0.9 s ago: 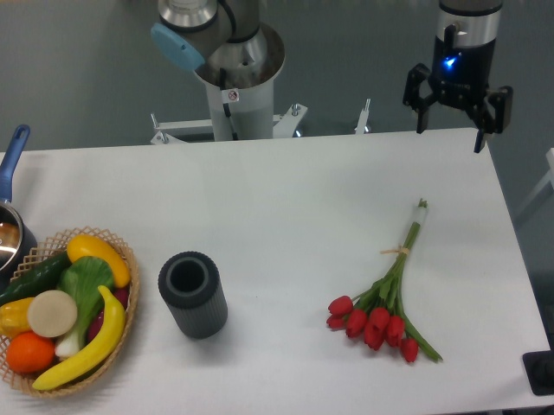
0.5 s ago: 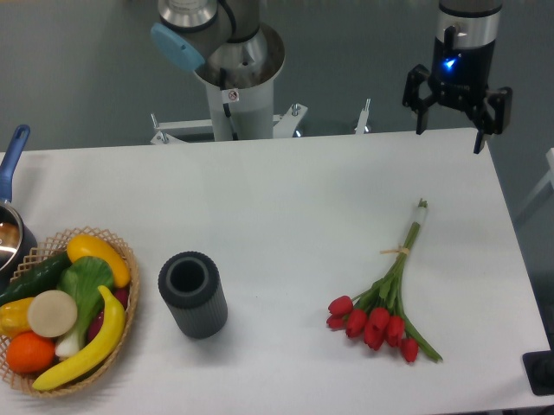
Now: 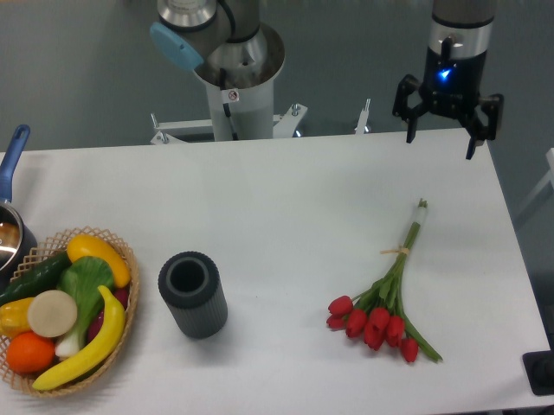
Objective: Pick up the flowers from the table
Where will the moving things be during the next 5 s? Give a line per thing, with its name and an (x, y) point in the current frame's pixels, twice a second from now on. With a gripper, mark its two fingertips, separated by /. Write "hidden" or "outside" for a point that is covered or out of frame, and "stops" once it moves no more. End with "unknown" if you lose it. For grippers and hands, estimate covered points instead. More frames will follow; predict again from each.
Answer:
bouquet of red tulips: (387, 299) (387, 299) (387, 299) (387, 299) (387, 299) (387, 299) (387, 299) (385, 299) (386, 298) (389, 296) (403, 282)
gripper: (468, 155)/(412, 141) (451, 177)/(395, 166) (428, 220)/(377, 206) (420, 252)/(373, 236) (429, 274)/(383, 258) (417, 295)/(373, 275) (412, 294)/(370, 274) (405, 294)/(369, 277) (399, 293)/(377, 282) (399, 291)/(383, 283) (409, 283)/(393, 276)

